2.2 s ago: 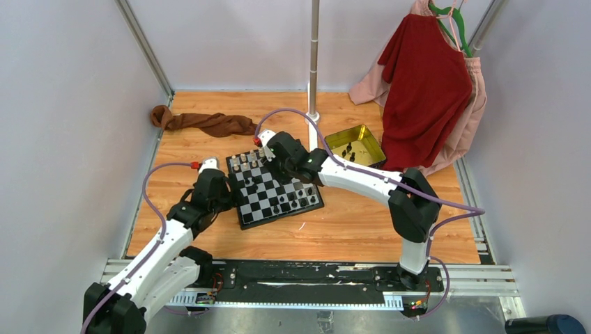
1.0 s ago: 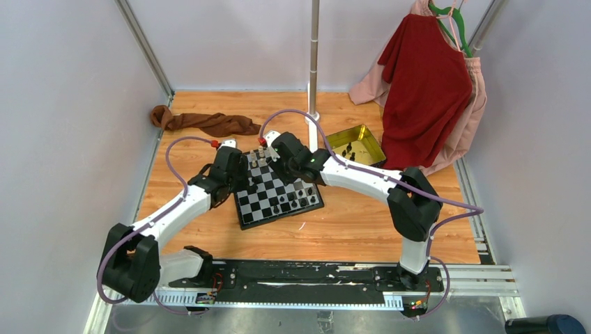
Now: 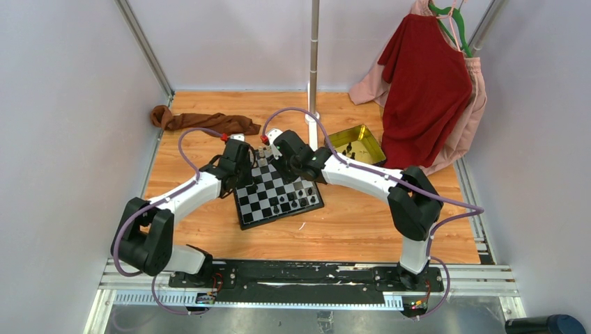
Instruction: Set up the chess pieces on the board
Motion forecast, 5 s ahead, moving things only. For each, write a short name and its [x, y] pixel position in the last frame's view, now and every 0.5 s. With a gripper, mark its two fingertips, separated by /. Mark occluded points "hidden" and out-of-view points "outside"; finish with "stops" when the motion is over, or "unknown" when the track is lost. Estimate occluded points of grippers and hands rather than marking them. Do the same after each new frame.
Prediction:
robot's left gripper: [240, 178]/[249, 177] [242, 179]/[248, 178] [245, 178]/[247, 178] [242, 177]/[244, 177] [234, 196]/[237, 196] [245, 208]/[247, 208] [243, 212]/[245, 212] [244, 215]/[246, 215] [245, 215]/[248, 215] [242, 216]/[250, 216] [240, 200]/[256, 199]

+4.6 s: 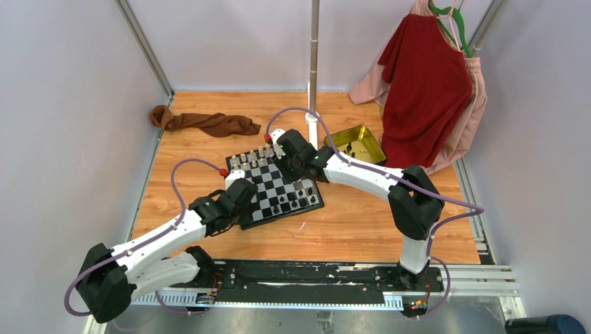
robot's left gripper: [241, 215]/[250, 214] [242, 198]/[258, 198] [247, 188]/[261, 190] [248, 184]/[259, 185] [250, 184]/[260, 184] [253, 184]/[257, 184] [251, 185]/[252, 185] [252, 199]/[253, 199] [255, 209]/[256, 209] stops
robot's right gripper: [284, 176]/[288, 172] [285, 177]/[290, 173] [291, 175]/[296, 171] stops

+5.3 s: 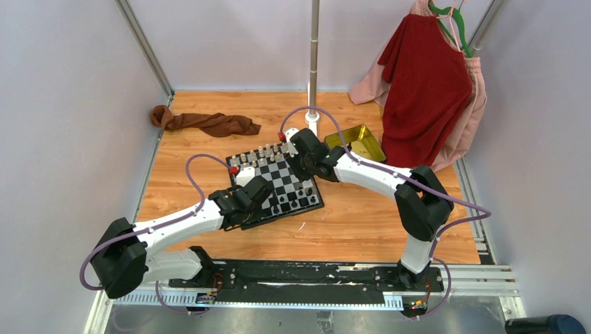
robot's left gripper: [256, 212]/[257, 212] [253, 215]/[259, 214] [253, 196]/[265, 195] [243, 179]/[258, 177] [245, 178]/[253, 176] [248, 178]/[256, 176] [248, 177]/[255, 175] [247, 177]/[254, 175] [249, 178]/[253, 177] [249, 178]/[251, 177] [240, 188]/[242, 187]

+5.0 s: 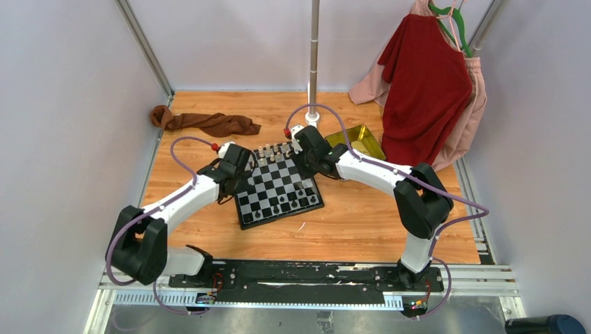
robot's left gripper: [241, 187]/[242, 186] [239, 201]/[241, 200] [244, 206]/[246, 205] [242, 209]/[244, 209] [244, 207]/[246, 206] [242, 208]/[246, 207] [238, 211]/[248, 208] [236, 192]/[253, 188] [226, 186]/[248, 180] [222, 189]/[245, 183] [221, 191]/[243, 185]
robot's right gripper: [299, 173]/[304, 170] [297, 175]/[302, 172] [297, 175]/[301, 172] [295, 174]/[299, 171] [295, 175]/[299, 171] [295, 175]/[299, 172] [291, 173]/[297, 169] [277, 172]/[285, 165] [264, 176]/[271, 169] [255, 180]/[262, 173] [254, 180]/[258, 176]

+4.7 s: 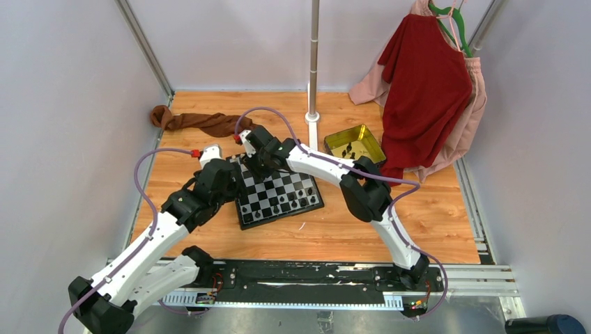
robot's left gripper: [221, 190]/[244, 184] [220, 192]/[243, 186] [219, 192]/[241, 186] [215, 180]/[238, 173] [215, 179]/[238, 171] [214, 178]/[237, 170] [211, 180]/[234, 173] [206, 186]/[228, 179] stops
robot's right gripper: [255, 180]/[261, 174] [255, 179]/[256, 178] [256, 181]/[256, 181] [257, 196]/[257, 196] [255, 203]/[255, 203] [254, 202]/[254, 202] [250, 200]/[250, 200] [249, 199]/[249, 199] [250, 200]/[250, 200] stops

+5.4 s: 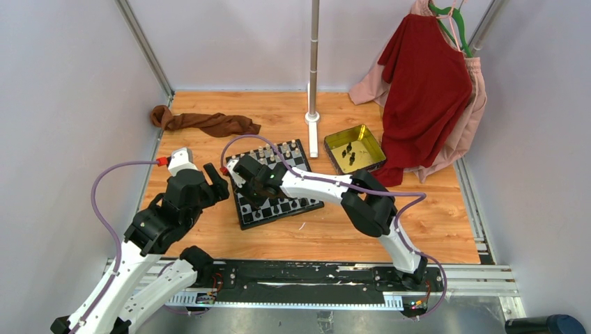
robot's left gripper: [204, 189]/[226, 181] [204, 189]/[226, 181] [204, 189]/[226, 181] [204, 189]/[226, 181] [205, 181]/[229, 173] [213, 176]/[242, 169] [229, 176]/[257, 172] stops
robot's right gripper: [251, 205]/[251, 205] [251, 207]/[253, 205] [252, 208]/[255, 205] [251, 206]/[253, 202] [252, 188]/[259, 179] [281, 160]/[291, 151] [311, 137]/[328, 129] [343, 138]/[360, 135] [349, 142]/[364, 142] [350, 147]/[363, 147] [349, 151]/[361, 152]

